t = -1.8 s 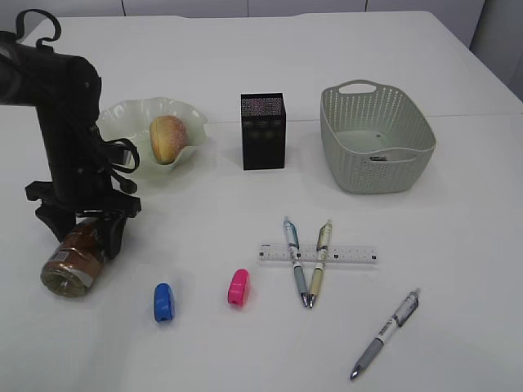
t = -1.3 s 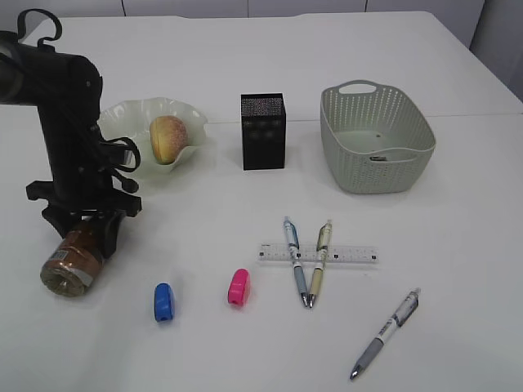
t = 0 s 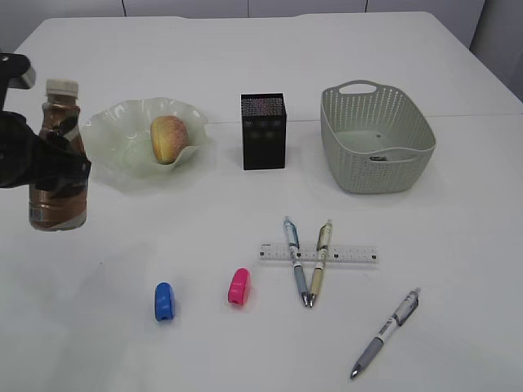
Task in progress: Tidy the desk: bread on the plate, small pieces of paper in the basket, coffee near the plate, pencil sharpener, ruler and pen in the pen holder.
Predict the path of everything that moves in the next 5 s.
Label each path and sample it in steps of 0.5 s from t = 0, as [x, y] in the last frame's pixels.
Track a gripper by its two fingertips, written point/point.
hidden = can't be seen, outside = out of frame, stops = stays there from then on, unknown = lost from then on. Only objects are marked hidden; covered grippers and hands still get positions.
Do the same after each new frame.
brown coffee bottle: [59, 162] [57, 147] [70, 150] [98, 161] [103, 173] [105, 177] [105, 179] [104, 175] [103, 169] [103, 172] [107, 183]
robot's left gripper: [56, 166]/[84, 169] [52, 164]/[80, 166] [74, 161]/[99, 163] [100, 161]/[123, 162] [102, 172]/[125, 173] [103, 175]/[126, 177] [105, 180]/[128, 181] [103, 179]/[131, 182] [100, 168]/[130, 170] [100, 172]/[131, 174] [101, 184]/[134, 187]

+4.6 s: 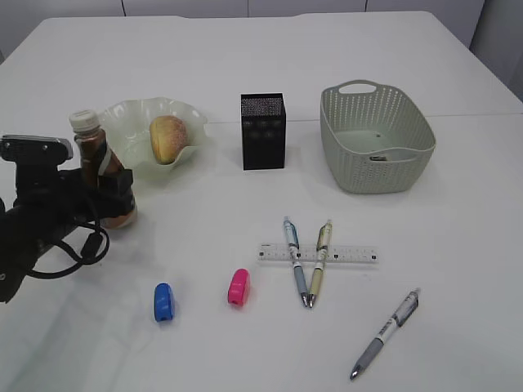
brown coffee bottle: [104, 174] [108, 185] stops
robot's left gripper: [101, 174]/[131, 177] [101, 185]/[135, 188] [99, 175]/[135, 178] [97, 164]/[133, 168] [88, 134]/[126, 138] [60, 96]/[103, 101] outside/[32, 101] outside outside [26, 197]/[70, 195] [125, 203]/[175, 201]

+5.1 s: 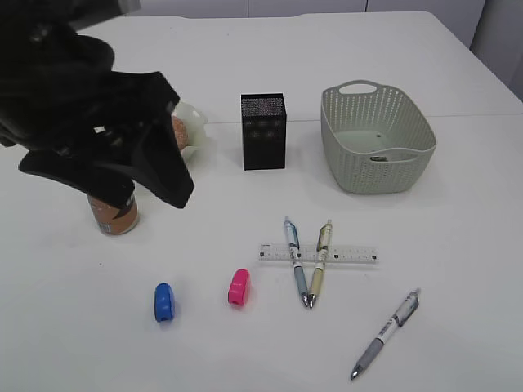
robot's left gripper: [132, 200]/[182, 198] [136, 214]/[187, 214] [128, 237]/[179, 236] [139, 282]/[185, 285] [142, 275]/[187, 279] [135, 262]/[179, 261] [129, 292]/[172, 294] [139, 297]/[180, 299] [142, 301]/[182, 302] [143, 306]/[182, 308] [145, 307]/[183, 309]

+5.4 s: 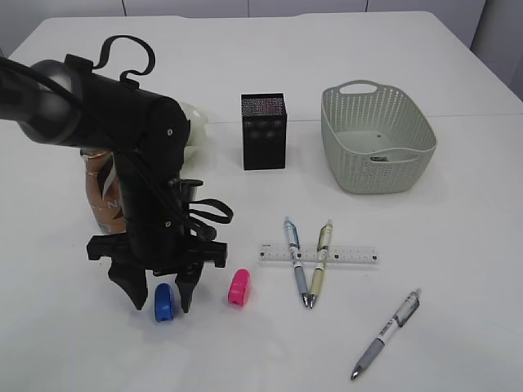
blue pencil sharpener: [164, 302] [164, 302] [161, 299] [156, 293] [151, 287] [148, 282] [173, 242] [210, 173] [233, 131] hidden hidden
robot's left gripper: [145, 307]/[183, 308] [146, 308]/[184, 310] [148, 319]/[185, 321] [159, 310]/[173, 311] [147, 295]/[160, 298] [142, 293]/[155, 297] [173, 246]/[186, 248] [213, 166]/[226, 167] [253, 100]/[265, 100] [275, 67]/[286, 69] [265, 72]/[275, 74]

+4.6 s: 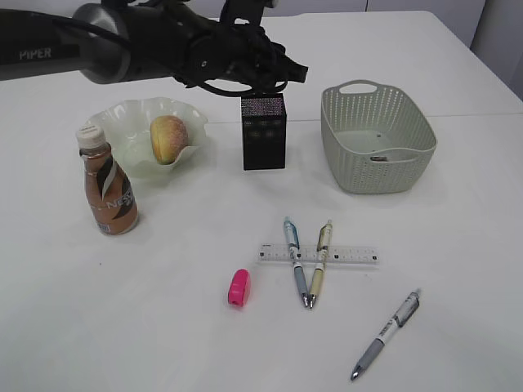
robot's left gripper: [273, 65]/[283, 68] [266, 76]/[276, 78] [268, 84]/[278, 86] [266, 84]/[278, 87] [252, 80]/[269, 83] [240, 70]/[258, 72] [204, 64]/[224, 65] [179, 120]/[198, 120] [224, 187]/[247, 188] [222, 263]/[245, 268] [231, 272]/[259, 278]

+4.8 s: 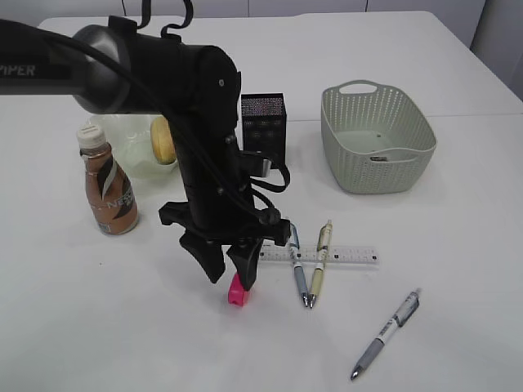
pink pencil sharpener: [239, 287] [239, 287] [239, 287] [237, 288] [229, 290] [221, 292] [228, 250] [260, 144] [273, 75] [253, 66] [258, 82]
robot's left gripper: [222, 279]/[249, 285] [235, 267]/[263, 272] [233, 284]/[260, 290] [232, 289]/[259, 295] [233, 294]/[258, 300] [226, 306]/[238, 309] [232, 270]/[244, 273] [256, 133]/[267, 137] [295, 69]/[305, 73] [256, 57]/[266, 56] [261, 82]/[271, 81]

